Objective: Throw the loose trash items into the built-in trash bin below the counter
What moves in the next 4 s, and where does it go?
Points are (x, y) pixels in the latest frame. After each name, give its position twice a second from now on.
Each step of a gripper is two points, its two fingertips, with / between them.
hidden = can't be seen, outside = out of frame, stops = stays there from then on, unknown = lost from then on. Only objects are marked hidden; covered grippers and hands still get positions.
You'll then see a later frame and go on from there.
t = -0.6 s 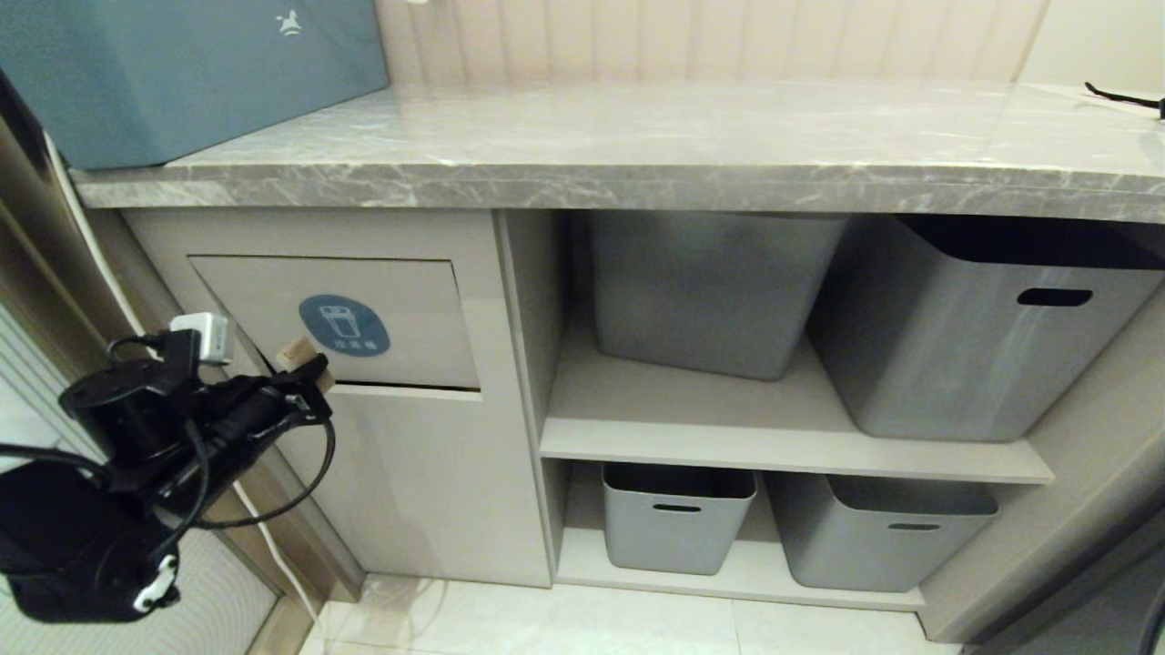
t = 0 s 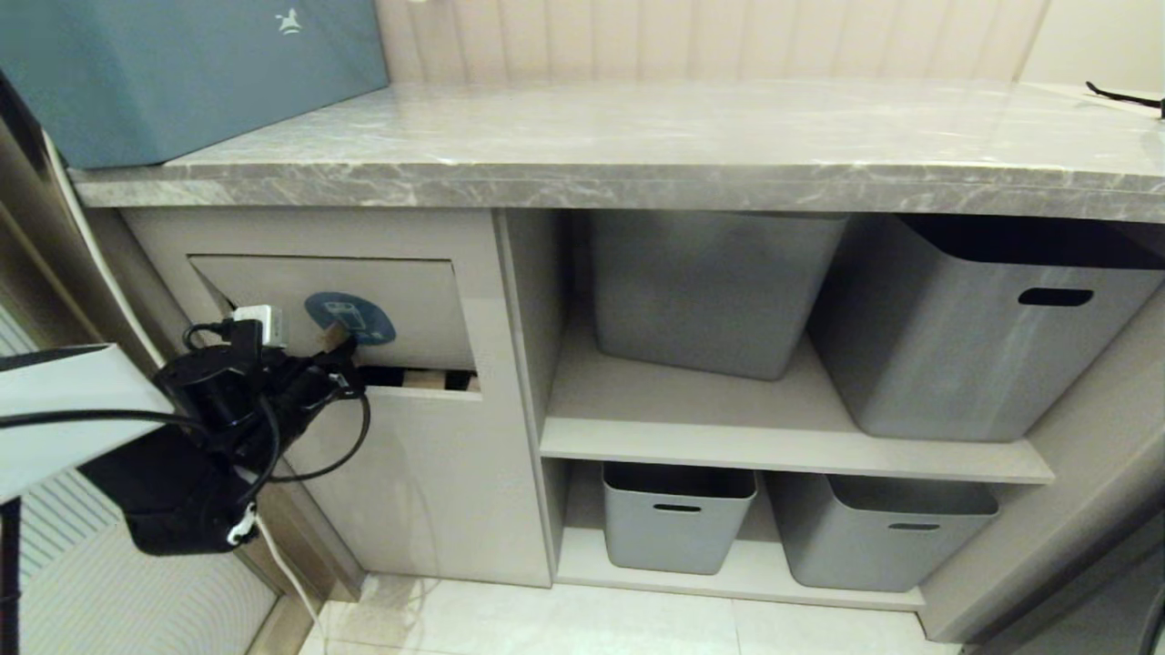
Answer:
small brown cardboard piece: (339, 344) (367, 353) (388, 360) hidden hidden hidden hidden hidden hidden
robot's left gripper: (350, 337)/(352, 337) (364, 326)/(365, 326) (355, 323)/(383, 322) (335, 328)/(386, 325) (310, 368)/(356, 365) (218, 401)/(221, 401) (78, 629)/(82, 629) outside outside

